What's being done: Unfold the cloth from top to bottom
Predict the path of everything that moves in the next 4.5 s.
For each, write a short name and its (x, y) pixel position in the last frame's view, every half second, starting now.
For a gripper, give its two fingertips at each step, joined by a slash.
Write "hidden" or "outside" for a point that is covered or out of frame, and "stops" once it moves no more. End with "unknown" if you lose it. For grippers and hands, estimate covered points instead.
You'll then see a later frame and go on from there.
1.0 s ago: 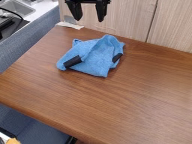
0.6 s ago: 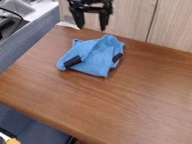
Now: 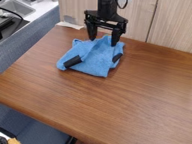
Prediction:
blue cloth: (93, 57) (93, 57) (93, 58) (93, 58) (93, 58) (95, 63) (96, 76) (95, 80) stops
black robot gripper: (92, 41)/(113, 46) (88, 44)/(106, 49) (91, 51)/(96, 53) (91, 50)/(95, 52) (90, 57)/(95, 59) (90, 83)/(94, 85) (85, 109)/(89, 111) (81, 108)/(89, 113) (77, 95)/(92, 106) (74, 86)/(94, 101)

